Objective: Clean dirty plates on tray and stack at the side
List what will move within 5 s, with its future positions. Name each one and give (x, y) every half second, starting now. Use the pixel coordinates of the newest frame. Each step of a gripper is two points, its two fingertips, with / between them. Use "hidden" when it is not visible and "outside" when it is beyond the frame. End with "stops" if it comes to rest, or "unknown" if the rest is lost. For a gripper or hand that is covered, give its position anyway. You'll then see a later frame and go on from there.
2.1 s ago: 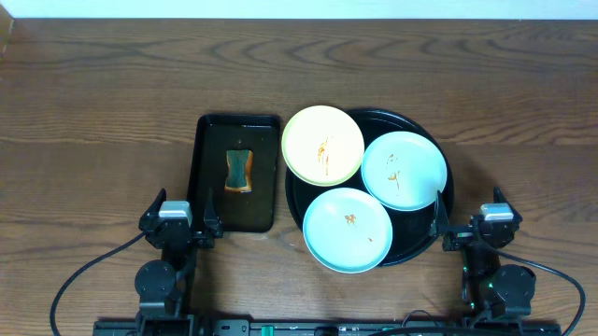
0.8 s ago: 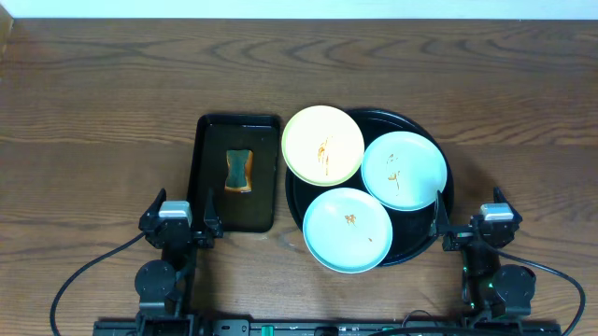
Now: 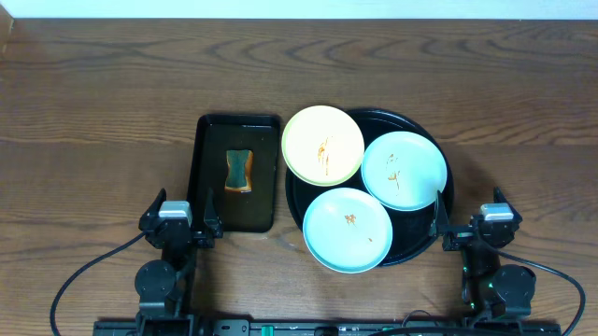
robot's left gripper: (165, 192)/(208, 191) (165, 192)/(208, 191) (167, 199)/(209, 196) (168, 184)/(211, 181) (185, 195)/(225, 192) (192, 153)/(230, 150) (220, 163)/(251, 163) (225, 168)/(248, 168) (224, 163)/(246, 163) (228, 167)/(247, 166) (235, 170)/(240, 169)
robot's right gripper: (440, 192)/(493, 189) (440, 192)/(493, 189) (439, 195)/(490, 195) (429, 189)/(477, 188) (402, 194)/(439, 196) (400, 199)/(431, 201) (401, 199)/(430, 201) (403, 199)/(430, 201) stops

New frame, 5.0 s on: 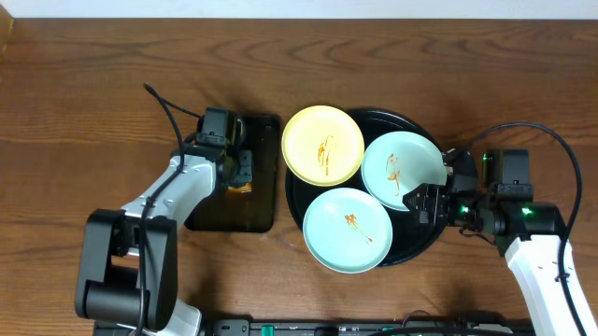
green and orange sponge: (239, 172) (239, 168) (240, 167) (238, 176) (234, 159) (229, 143) (225, 133) (221, 132) (221, 132) (224, 136) (234, 156)
robot's left gripper: (234, 169)/(241, 169) (236, 171)/(238, 171) (236, 165)/(237, 165) (238, 179)/(239, 179) (230, 149)/(232, 149) (221, 138)/(223, 138) (218, 134)/(220, 134) (213, 133)/(215, 133) (213, 133)/(215, 133) (216, 134)/(218, 134) (229, 155)/(231, 155)
robot's right gripper: (405, 199)/(432, 201) (406, 200)/(432, 202) (406, 200)/(432, 202) (405, 207)/(431, 210) (399, 219)/(420, 224) (388, 226)/(404, 229) (379, 227)/(391, 228) (385, 226)/(395, 228) (386, 227)/(393, 228) stops

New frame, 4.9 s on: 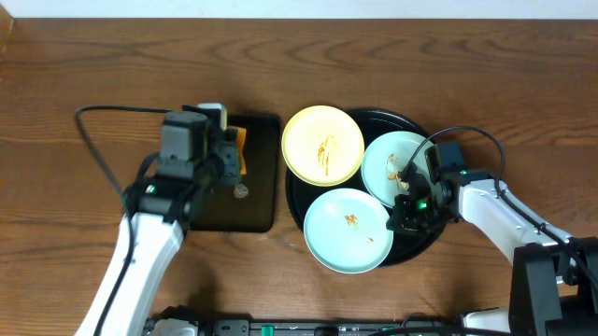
green and orange sponge: (233, 151) (238, 176) (239, 187) (307, 183) (357, 213) (353, 215) (317, 192) (289, 182) (270, 180) (251, 179) (243, 178)
light blue plate: (349, 231) (348, 230) (348, 230) (348, 230) (349, 230) (346, 228) (344, 226) (353, 216) (368, 199) (382, 181) (391, 174)
robot's left gripper: (226, 150)/(228, 150) (235, 174)/(237, 174) (236, 183)/(237, 183) (304, 175)/(306, 175) (367, 216)/(369, 216) (352, 219)/(354, 219) (316, 191)/(317, 191) (254, 172)/(255, 172) (225, 172)/(227, 171) stops
robot's right gripper: (389, 226)/(390, 226) (389, 224)/(389, 224) (389, 224)/(389, 224) (389, 224)/(389, 224) (389, 224)/(389, 224) (387, 224)/(387, 224) (388, 224)/(388, 224) (387, 229)/(391, 230) (377, 221)/(377, 221) (418, 179)/(418, 179) (438, 173)/(438, 173)

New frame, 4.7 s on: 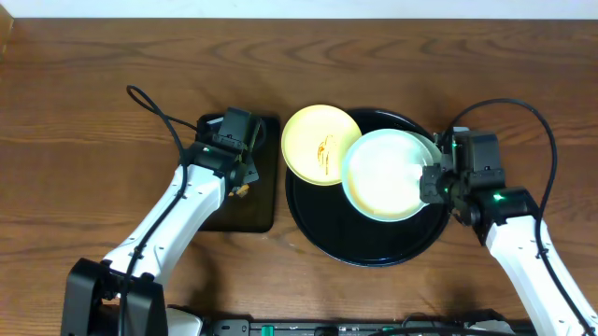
light blue plate: (388, 175) (392, 174) (383, 175) (369, 167) (362, 153) (384, 144) (464, 137) (516, 148) (506, 152) (500, 152) (499, 152)
robot's right gripper: (433, 174)/(433, 174) (441, 171)/(441, 171) (423, 169)/(423, 169) (395, 158)/(395, 158) (403, 149)/(403, 149) (414, 154)/(414, 154) (517, 144)/(517, 144) (556, 180)/(556, 180) (527, 164)/(537, 177) (427, 197)/(441, 206) (418, 205)/(433, 215)

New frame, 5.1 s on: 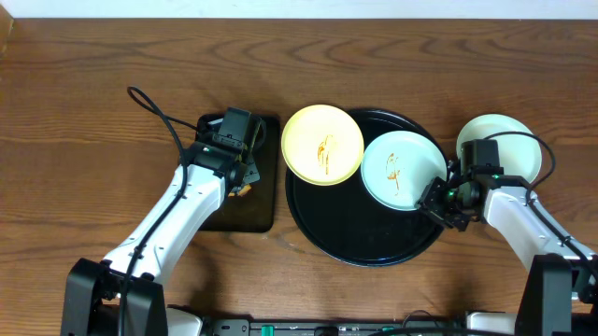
green and orange sponge: (243, 178) (245, 178) (327, 177) (371, 213) (358, 206) (357, 204) (338, 204) (289, 185) (239, 167) (222, 171) (222, 171)
light blue plate: (404, 170) (377, 198) (370, 205) (368, 208) (366, 207) (366, 208) (366, 209) (365, 210) (363, 210) (393, 183) (430, 164)
yellow plate: (322, 145) (318, 137) (320, 137) (320, 137) (321, 135) (322, 134) (323, 134) stops
robot's left gripper: (227, 173)/(229, 172) (233, 173)/(234, 173) (320, 168)/(322, 168) (382, 207)/(383, 207) (348, 198)/(349, 198) (346, 192)/(348, 192) (346, 202)/(348, 203) (299, 158)/(301, 158) (228, 160)/(230, 159) (209, 165)/(211, 165) (209, 165)/(211, 165)
robot's right gripper: (418, 205)/(428, 212) (413, 218)/(413, 218) (407, 224)/(407, 224) (407, 224)/(407, 224) (406, 225)/(406, 225) (405, 225)/(405, 225) (405, 226)/(405, 226) (404, 226)/(404, 226) (403, 222)/(403, 222) (439, 186)/(439, 186) (484, 167)/(484, 167)

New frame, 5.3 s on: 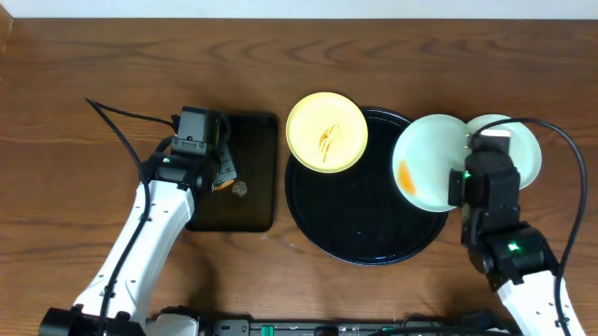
light blue plate: (435, 162) (431, 154) (427, 145) (444, 145) (471, 148) (494, 150) (502, 150) stops
yellow plate: (327, 133) (327, 133) (327, 133) (327, 133) (327, 133) (327, 133) (327, 133) (327, 133) (325, 136) (334, 154) (352, 175)
robot's left gripper: (209, 165)/(211, 165) (209, 165)/(211, 165) (209, 165)/(211, 165) (209, 166)/(211, 165) (209, 166)/(211, 166) (209, 169)/(211, 168) (209, 169)/(211, 168) (209, 169)/(211, 168) (209, 169)/(211, 168) (209, 169)/(211, 168) (231, 156)/(233, 156)
robot's right gripper: (483, 162)/(483, 162) (453, 151)/(453, 151) (455, 144)/(455, 144) (473, 142)/(473, 142) (527, 163)/(527, 163) (513, 159)/(530, 174) (411, 155)/(431, 158) (374, 119)/(392, 117) (358, 132)/(367, 132) (366, 150)/(366, 150) (397, 183)/(397, 183)

